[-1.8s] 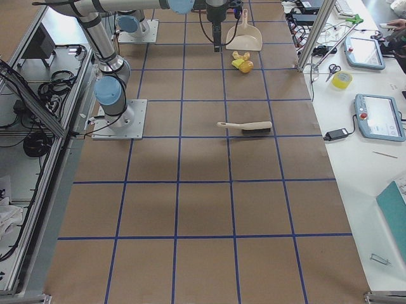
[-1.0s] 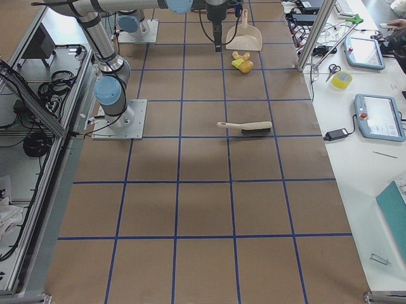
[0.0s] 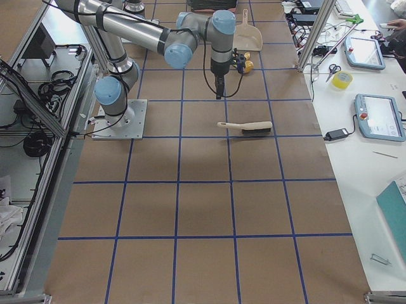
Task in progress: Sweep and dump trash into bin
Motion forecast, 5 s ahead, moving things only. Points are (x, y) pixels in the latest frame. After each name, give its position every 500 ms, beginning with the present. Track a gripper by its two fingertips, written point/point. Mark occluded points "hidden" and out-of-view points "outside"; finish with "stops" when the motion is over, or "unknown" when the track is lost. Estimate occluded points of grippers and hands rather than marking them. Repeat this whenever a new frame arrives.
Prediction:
beige hand brush with black bristles: (249, 127) (249, 127) (249, 127) (249, 127) (249, 127) (249, 127) (249, 127) (249, 127) (250, 124) (252, 120) (251, 113)
robot's left gripper: outside (241, 1)/(228, 3) (245, 8)/(232, 9) (247, 17)/(234, 17) (249, 20)/(237, 19) (249, 21)/(239, 20) (246, 21)/(242, 21) stops
robot's right gripper: (217, 85)/(218, 99) (220, 103)/(222, 117) (223, 112)/(227, 125) (224, 121)/(227, 135) (225, 120)/(228, 133) (225, 122)/(228, 133) (227, 121)/(229, 131) (227, 122)/(229, 131) (227, 125)/(228, 130) (228, 124)/(229, 129) (233, 107)/(233, 111)

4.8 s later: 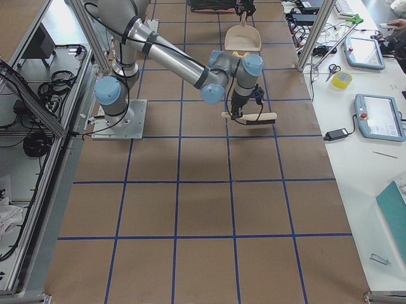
beige hand brush with black bristles: (253, 118) (248, 104) (243, 89) (237, 77) (233, 71) (232, 64) (235, 57) (234, 50) (232, 45) (231, 39) (230, 34)
small golden croissant: (241, 56) (241, 56) (241, 56) (241, 56) (241, 56) (242, 55) (244, 53) (246, 48) (248, 44) stops
orange potato-shaped lump: hidden hidden hidden (246, 67) (246, 67) (249, 64) (255, 60) (257, 57) stops
robot's right gripper: (232, 115)/(233, 119) (230, 93)/(230, 97) (224, 77)/(223, 80) (219, 69)/(218, 72) (214, 63)/(213, 66) (213, 57)/(211, 60) (218, 49)/(216, 52) (218, 43)/(217, 45) (216, 39)/(215, 42) (214, 33)/(213, 36) (214, 24)/(212, 27)

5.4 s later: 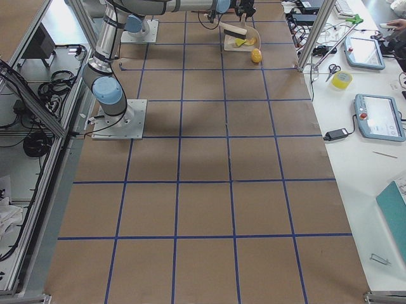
beige hand brush with black bristles: (230, 30) (234, 38) (238, 46) (244, 52) (251, 58) (258, 63) (256, 62) (254, 61) (250, 57) (245, 51) (241, 45)
orange potato-shaped lump: (256, 56) (256, 56) (256, 56) (256, 56) (256, 56) (256, 56) (256, 55) (256, 54) (255, 52) (254, 49) (252, 46)
robot's right gripper: (214, 20)/(212, 23) (215, 24)/(213, 27) (220, 38)/(218, 41) (226, 48)/(225, 51) (234, 58)/(234, 61) (240, 61)/(240, 64) (239, 60)/(239, 62) (236, 59)/(237, 61) (232, 54)/(232, 57) (226, 48)/(226, 50) (223, 41)/(222, 43)

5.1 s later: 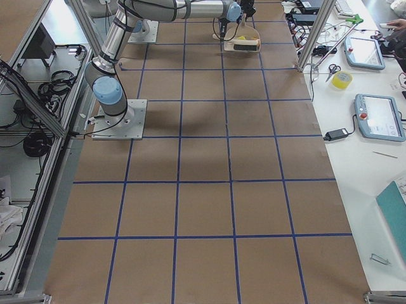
beige hand brush with black bristles: (240, 44) (237, 39) (235, 36) (237, 40) (243, 49) (251, 69) (255, 92) (256, 105) (256, 111) (255, 118) (255, 122)
beige dustpan: (242, 37) (242, 37) (242, 37) (243, 37) (244, 35) (243, 23) (241, 6) hidden hidden hidden hidden
robot's left gripper: (245, 21)/(240, 21) (245, 21)/(241, 21) (245, 21)/(241, 21) (245, 21)/(240, 21) (245, 21)/(241, 21) (243, 15)/(238, 15) outside outside outside outside outside
robot's right gripper: (222, 39)/(222, 42) (219, 33)/(218, 35) (217, 28)/(216, 31) (218, 30)/(217, 32) (225, 40)/(224, 42) (233, 62)/(233, 65) (235, 87)/(235, 91) (233, 106)/(233, 110) (232, 111)/(232, 115) (234, 116)/(234, 120) (234, 118)/(234, 122)

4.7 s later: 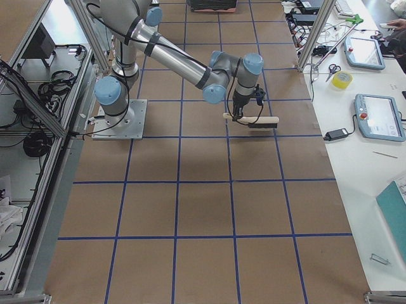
beige hand brush with black bristles: (255, 121) (255, 123) (256, 124) (255, 125) (252, 125) (249, 125) stops
robot's left gripper: outside outside outside outside outside outside outside (248, 2)/(244, 2) (246, 17)/(242, 17) (245, 20)/(240, 20) (243, 22)/(239, 21)
robot's right gripper: (234, 117)/(234, 121) (234, 119)/(234, 123) (235, 120)/(235, 124) (235, 121)/(236, 125) (235, 121)/(235, 125) (235, 120)/(236, 127) (238, 109)/(239, 123) (229, 84)/(229, 99) (222, 62)/(224, 75) (221, 53)/(224, 66) (218, 54)/(221, 67)

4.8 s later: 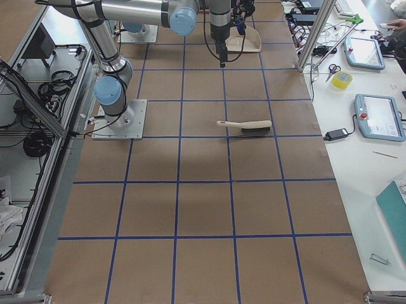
robot's left gripper: (243, 21)/(239, 21) (244, 23)/(240, 23) (248, 22)/(237, 23) (245, 9)/(234, 10) outside outside outside outside outside outside outside
robot's right gripper: (219, 54)/(223, 67) (217, 55)/(220, 68) (216, 56)/(219, 68) (216, 54)/(219, 67) (216, 48)/(219, 62) (215, 46)/(217, 60) stops

